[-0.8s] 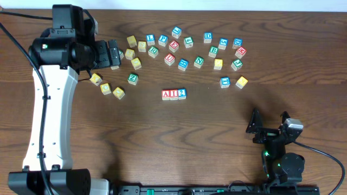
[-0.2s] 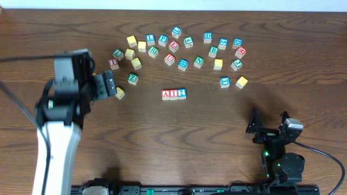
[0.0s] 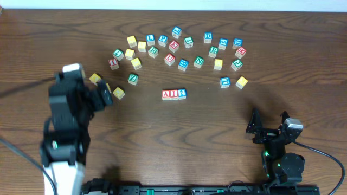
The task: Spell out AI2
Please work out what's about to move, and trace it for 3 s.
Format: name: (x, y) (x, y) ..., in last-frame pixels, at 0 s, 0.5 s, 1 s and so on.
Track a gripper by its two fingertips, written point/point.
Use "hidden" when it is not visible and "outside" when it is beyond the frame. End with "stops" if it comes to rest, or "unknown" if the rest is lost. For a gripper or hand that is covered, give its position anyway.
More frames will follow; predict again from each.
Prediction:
robot's left gripper: (72, 88)/(103, 82) (81, 105)/(111, 103) (83, 112)/(113, 110) stops

